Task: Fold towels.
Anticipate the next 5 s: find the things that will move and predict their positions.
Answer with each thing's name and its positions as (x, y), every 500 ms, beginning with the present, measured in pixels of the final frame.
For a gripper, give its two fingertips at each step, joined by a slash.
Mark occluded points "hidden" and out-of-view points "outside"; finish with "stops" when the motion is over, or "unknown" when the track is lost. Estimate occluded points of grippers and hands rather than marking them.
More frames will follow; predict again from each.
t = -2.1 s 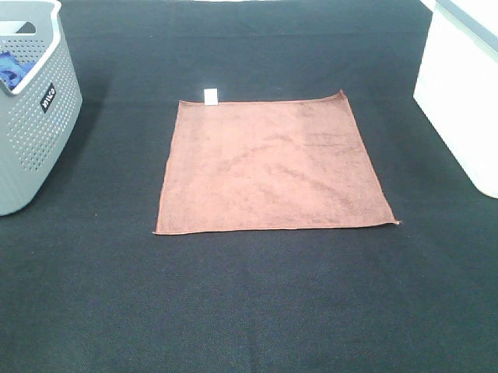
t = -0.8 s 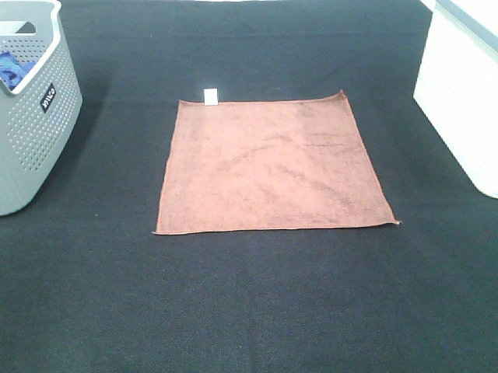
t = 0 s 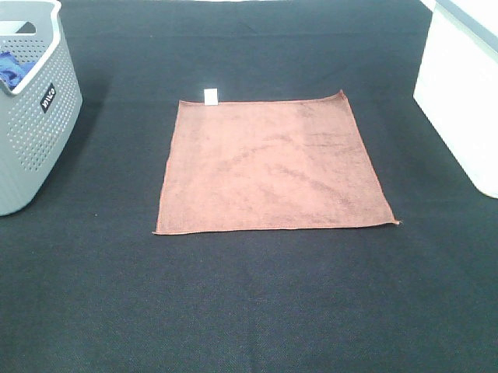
left gripper: outside outside outside outside outside outside outside (69, 205)/(65, 214) (121, 206)/(102, 218) (172, 207)/(139, 222) (179, 209)/(156, 221)
right gripper: outside outside outside outside outside outside outside (438, 152)/(443, 157) (404, 166)/(430, 176) (370, 179)/(418, 195) (365, 191)/(398, 202)

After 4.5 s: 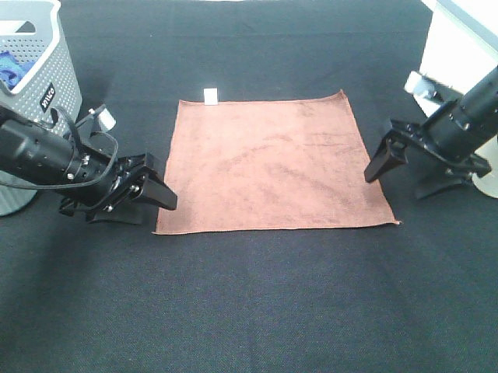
orange towel: (271, 166) (270, 166) (270, 165) (267, 171) (259, 188) (253, 190) (251, 168) (252, 162) stops
left gripper: (176, 207)/(142, 222) (179, 210)/(157, 220) (183, 213)/(171, 219) (175, 225)/(171, 228) (151, 247)/(146, 251) (146, 222)/(142, 226) (155, 154)/(152, 157) (159, 138)/(156, 141) (161, 139)/(142, 146) (171, 146)/(130, 161) (173, 158)/(146, 171)
right gripper: (368, 180)/(417, 196) (364, 192)/(396, 203) (360, 203)/(376, 209) (361, 213)/(365, 216) (366, 221)/(370, 224) (359, 206)/(363, 210) (343, 147)/(347, 150) (334, 132)/(338, 135) (333, 135)/(353, 143) (337, 139)/(382, 155) (342, 148)/(388, 162)

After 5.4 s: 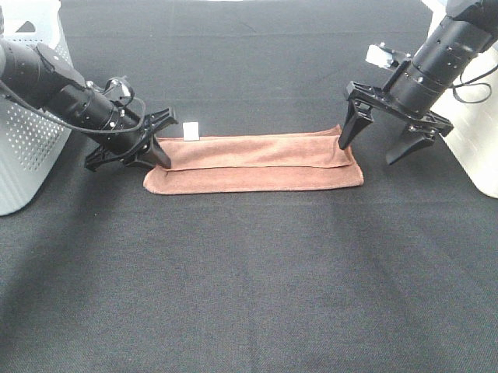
orange towel: (254, 163) (218, 156) (230, 158) (246, 160) (253, 162) (255, 162) stops
left gripper: (170, 164)/(167, 167) (125, 134)/(121, 138) (187, 123)/(183, 126) (255, 113)/(249, 117) (303, 111)/(277, 129) (286, 90)/(252, 105) (218, 100)/(183, 108) (206, 108)/(171, 114) outside outside outside
right gripper: (342, 148)/(388, 162) (342, 148)/(388, 162) (342, 148)/(388, 162) (342, 148)/(388, 162) (342, 148)/(388, 162) (317, 121)/(358, 146) (240, 113)/(271, 143) (260, 127)/(287, 156) (299, 103)/(338, 125) (340, 68)/(393, 82) (416, 88)/(450, 98)

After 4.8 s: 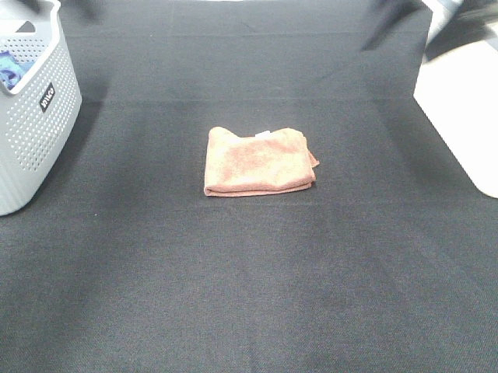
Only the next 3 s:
right gripper: (364, 47)/(426, 57) (467, 129)/(473, 138) outside outside outside outside outside

